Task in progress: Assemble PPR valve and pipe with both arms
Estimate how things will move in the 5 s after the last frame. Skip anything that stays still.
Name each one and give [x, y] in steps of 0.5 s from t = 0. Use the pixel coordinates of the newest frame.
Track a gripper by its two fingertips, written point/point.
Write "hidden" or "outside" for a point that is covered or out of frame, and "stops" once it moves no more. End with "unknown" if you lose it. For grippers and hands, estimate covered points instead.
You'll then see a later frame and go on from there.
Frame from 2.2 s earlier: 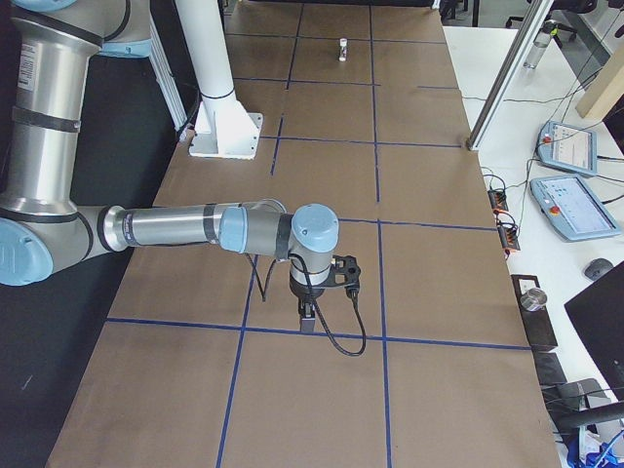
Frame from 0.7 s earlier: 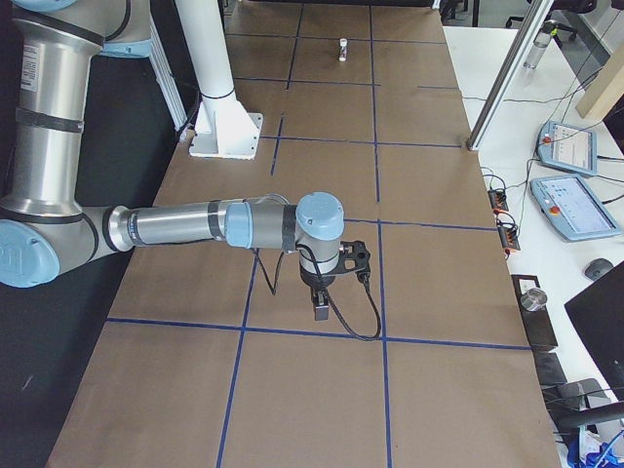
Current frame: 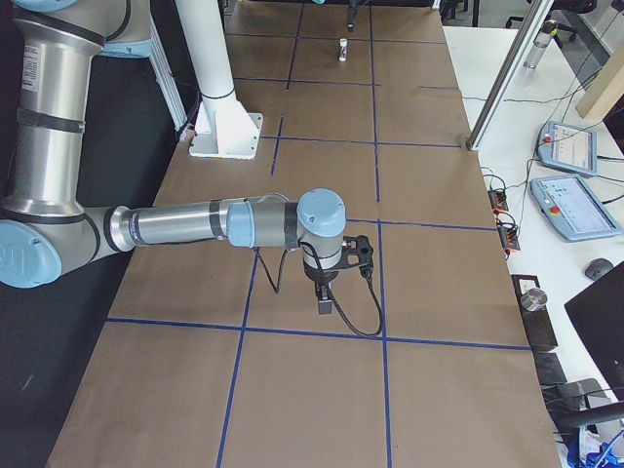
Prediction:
white PPR valve: [343, 50] [343, 50] [343, 50] [343, 50] [343, 49] [343, 49] [337, 79] [330, 112] [331, 120] [333, 125] [335, 130]
robot's left gripper: [354, 25]/[351, 33] [350, 35]/[347, 43] [348, 37]/[345, 46] [346, 43]/[344, 47] [345, 43]/[344, 46] [347, 40]/[346, 44] [338, 70]/[338, 74] [333, 104]/[334, 108] [330, 118]/[331, 123] [335, 121]/[335, 126] [338, 121]/[338, 126]

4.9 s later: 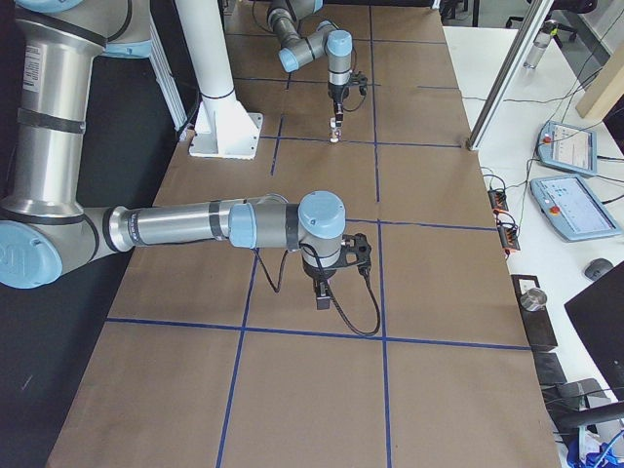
robot's left gripper: [338, 121]/[338, 126] [338, 122]/[338, 127] [338, 120]/[339, 129] [342, 111]/[344, 125] [350, 92]/[349, 105] [365, 59]/[360, 70] [368, 20]/[361, 29] outside/[345, 7] [340, 0]/[337, 7] stops
robot's right gripper: [318, 269]/[322, 302] [318, 269]/[322, 302] [318, 269]/[322, 302] [318, 269]/[322, 302] [318, 269]/[322, 302] [318, 269]/[322, 303] [321, 264]/[323, 297] [328, 244]/[327, 274] [320, 228]/[320, 255] [321, 232]/[326, 257] [329, 240]/[336, 264]

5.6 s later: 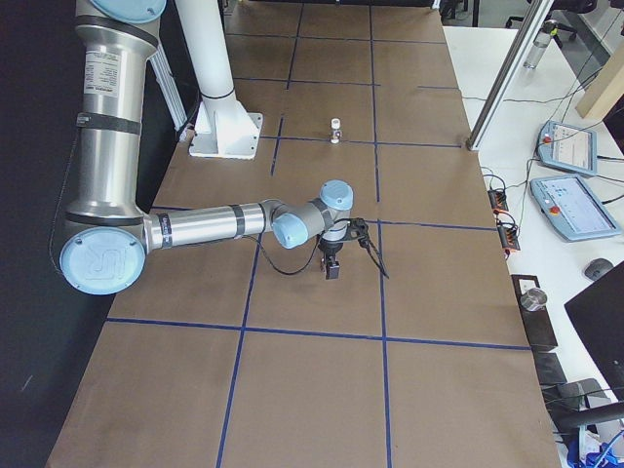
small metal pipe fitting: [327, 264] [327, 264] [327, 264] [327, 266] [337, 249] [352, 221] [347, 184] [340, 145] [336, 115] [337, 112] [338, 110]
robot's left gripper: outside/[337, 7] outside/[337, 7] outside/[338, 7] outside/[338, 7] outside/[339, 7] outside/[340, 7] outside outside stops
robot's right gripper: [324, 253]/[329, 277] [326, 249]/[332, 272] [323, 249]/[329, 272] [323, 256]/[327, 271] [326, 255]/[328, 261] [347, 218]/[348, 225] [358, 176]/[358, 182] [348, 129]/[348, 135] [328, 107]/[329, 112] [327, 106]/[329, 110] [334, 108]/[337, 112]

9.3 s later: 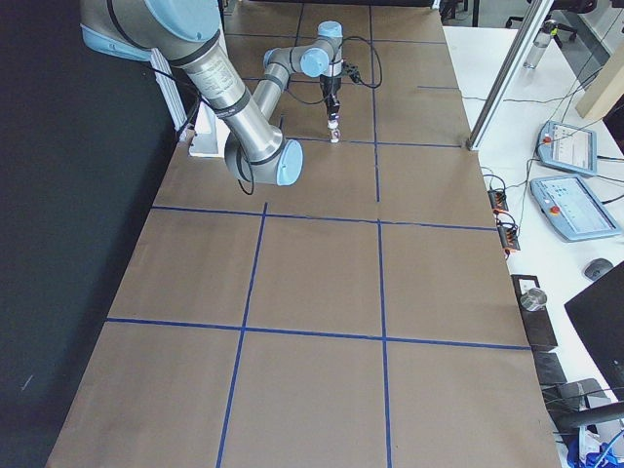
robot's right gripper: [330, 116]/[332, 120] [330, 118]/[332, 122] [328, 111]/[335, 122] [342, 106]/[349, 120] [376, 115]/[382, 131] [407, 158]/[418, 177] [413, 230]/[430, 255] [359, 295]/[370, 328] [340, 301]/[348, 334] [336, 302]/[343, 336] [334, 303]/[340, 337]

